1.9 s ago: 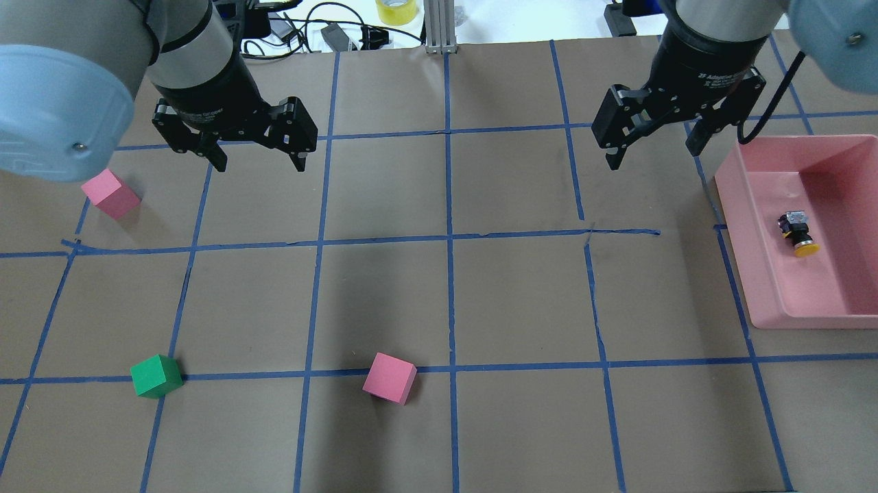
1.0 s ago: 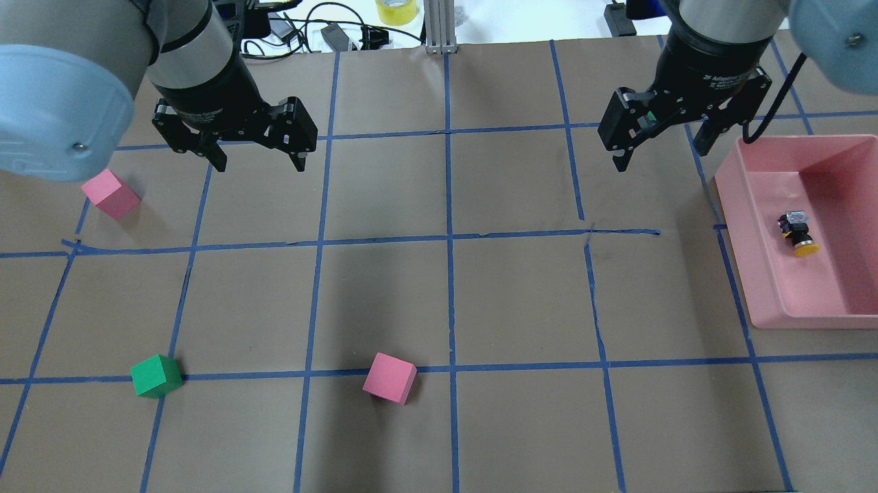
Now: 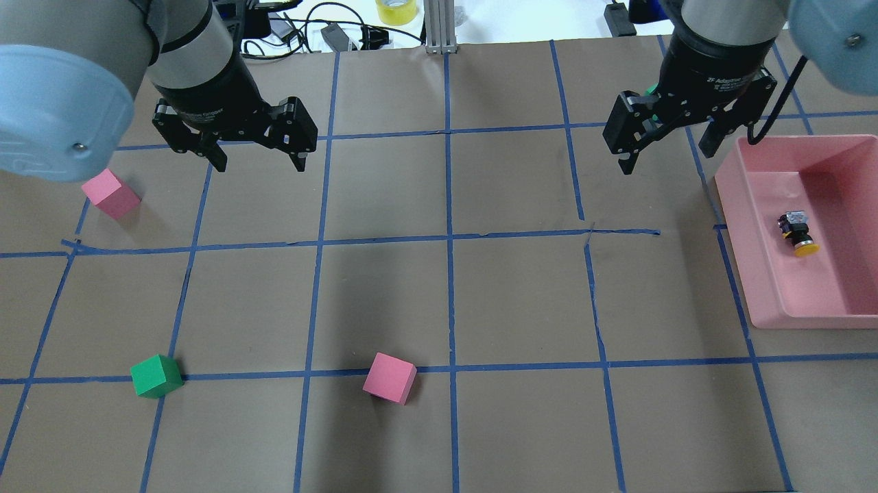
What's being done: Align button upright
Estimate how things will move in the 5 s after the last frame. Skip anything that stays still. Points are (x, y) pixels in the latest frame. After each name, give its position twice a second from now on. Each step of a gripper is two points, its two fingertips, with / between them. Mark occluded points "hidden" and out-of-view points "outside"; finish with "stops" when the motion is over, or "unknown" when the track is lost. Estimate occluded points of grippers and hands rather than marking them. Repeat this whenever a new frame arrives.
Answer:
black push button with yellow cap: (798, 233) (798, 233) (798, 233) (798, 233) (798, 233) (798, 233) (798, 233) (799, 233) (803, 234) (810, 230) (832, 210)
robot's right gripper: (626, 168)/(701, 153) (627, 168)/(702, 152) (652, 152)/(727, 134) (752, 141)/(826, 125) (788, 158)/(856, 147) (809, 206)/(868, 196) (808, 218)/(862, 209) (796, 233)/(849, 224) (791, 245)/(841, 237) (806, 245)/(829, 243) (828, 225)/(853, 222)

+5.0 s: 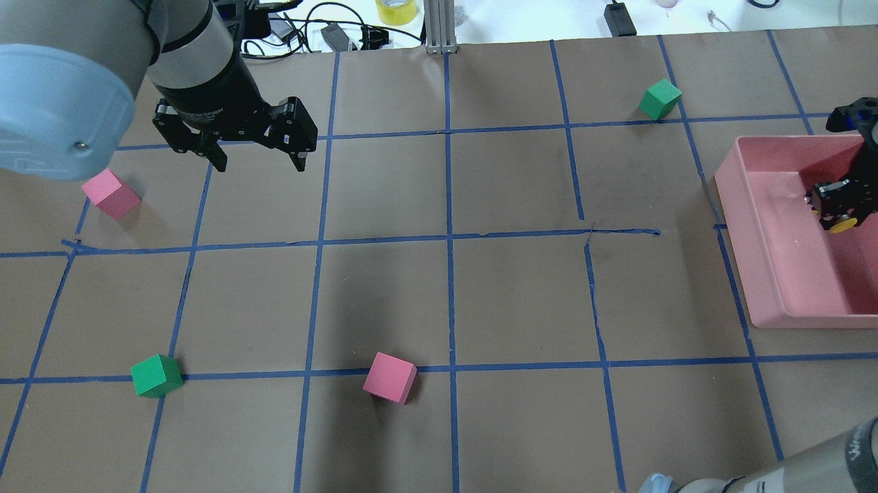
black push button with yellow cap: (833, 210) (798, 155) (683, 136) (551, 150) (462, 164) (442, 178) (431, 186) stops
robot's right gripper: (828, 224)/(853, 221) (801, 171)/(828, 167) (660, 144)/(685, 142) (520, 155)/(542, 157) (445, 176)/(464, 181) (428, 190)/(446, 194) (425, 196)/(445, 199) (415, 188)/(456, 193) (445, 173)/(498, 173) (549, 173)/(605, 168) (599, 152)/(659, 144)

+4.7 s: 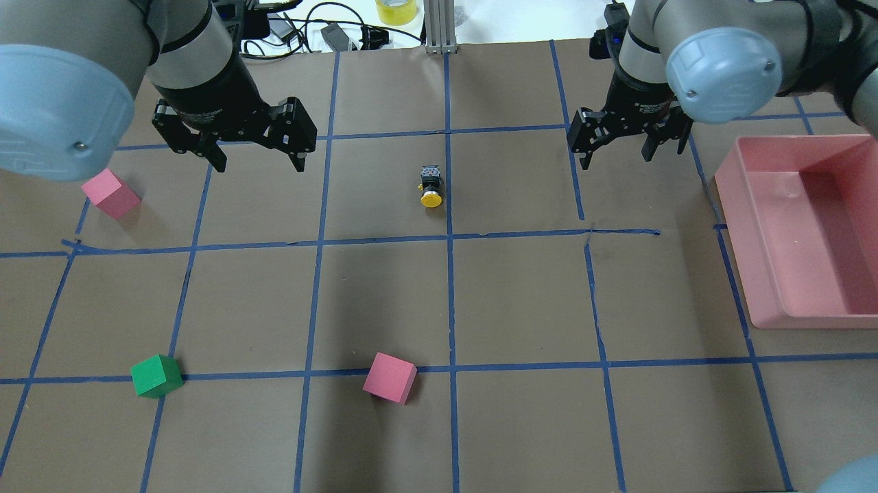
robot's left gripper: (226, 166)/(299, 165) (230, 167)/(301, 165) (255, 159)/(322, 156) (316, 177)/(372, 175) (354, 190)/(405, 191) (380, 206)/(427, 206) (403, 204)/(448, 202) (413, 200)/(451, 199) (423, 195)/(443, 196) (418, 174)/(439, 175) (414, 168)/(436, 166)
robot's right gripper: (584, 165)/(641, 158) (607, 139)/(670, 129) (639, 121)/(712, 104) (626, 121)/(700, 106) (625, 126)/(699, 111) (617, 152)/(691, 140) (618, 169)/(693, 157) stops

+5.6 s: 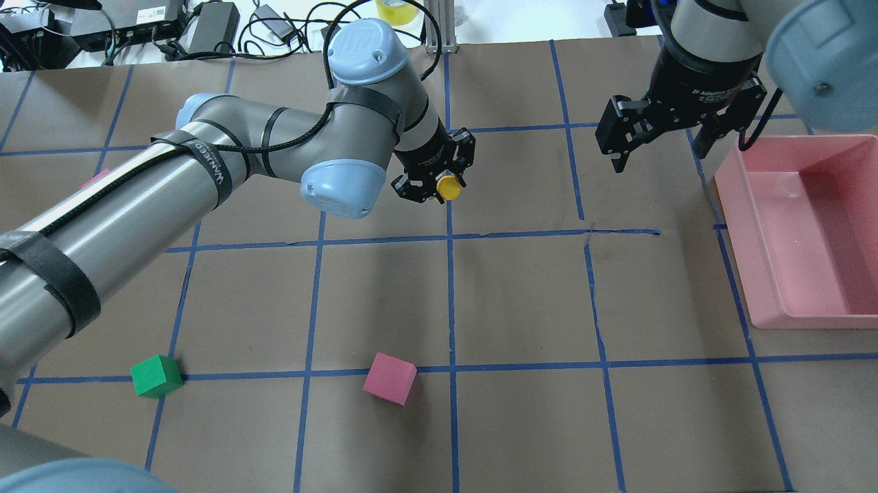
black push button with yellow cap: (446, 185) (456, 209) (456, 223) (455, 228) stops
robot's left gripper: (441, 198)/(459, 184) (456, 216)/(469, 198) (455, 231)/(467, 213) (453, 235)/(466, 215) (418, 215)/(446, 173) (349, 176)/(394, 145) (261, 161)/(319, 151) (228, 181)/(297, 174) (219, 178)/(290, 173) (211, 159)/(282, 156) (189, 140)/(262, 142)

